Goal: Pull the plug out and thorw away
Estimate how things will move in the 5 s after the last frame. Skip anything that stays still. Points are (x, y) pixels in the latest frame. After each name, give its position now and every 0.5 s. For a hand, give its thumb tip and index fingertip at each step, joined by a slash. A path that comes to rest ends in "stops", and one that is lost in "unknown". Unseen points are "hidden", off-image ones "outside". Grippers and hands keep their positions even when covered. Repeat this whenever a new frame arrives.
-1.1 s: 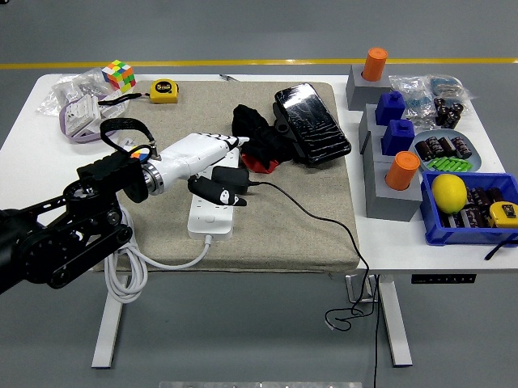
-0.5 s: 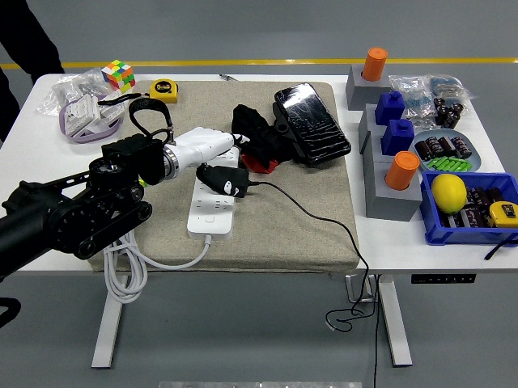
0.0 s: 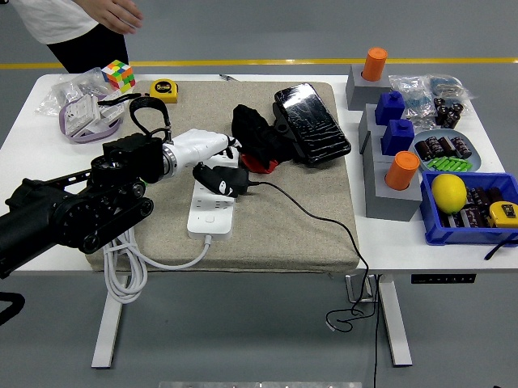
black power adapter plug: (231, 179) (231, 179) (231, 182) (242, 174) (271, 194) (290, 213) stops
white and black robot hand: (235, 195)/(241, 150) (224, 197)/(237, 161) (224, 195)/(238, 162) (235, 187)/(248, 157) (264, 207)/(278, 177) (283, 228)/(297, 194) (288, 214)/(294, 167) (285, 195)/(275, 144) (242, 226)/(244, 180) (209, 250)/(223, 210) (197, 252)/(212, 214)
human hand: (129, 5)/(142, 18) (219, 122)/(222, 138) (221, 122)/(223, 131) (217, 118)/(220, 129) (219, 123)/(221, 137) (180, 93)/(174, 107) (134, 32)/(127, 44) (122, 14)/(125, 25) (70, 5)/(66, 13) outside outside

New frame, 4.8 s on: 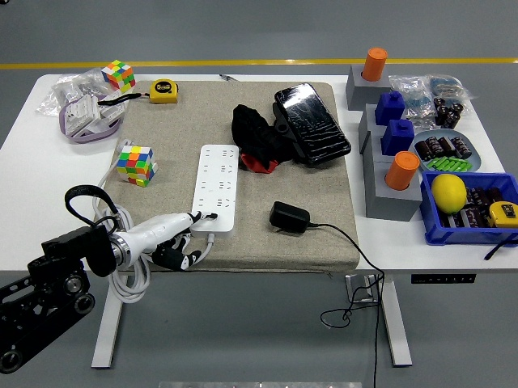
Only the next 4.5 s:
white and black robot hand: (200, 253)/(216, 216) (197, 246)/(213, 207) (216, 223)/(231, 180) (219, 190)/(218, 131) (206, 157)/(186, 93) (194, 142)/(171, 86) (188, 138)/(163, 84) (185, 134)/(157, 79) (185, 135)/(158, 81) (191, 141)/(170, 87)

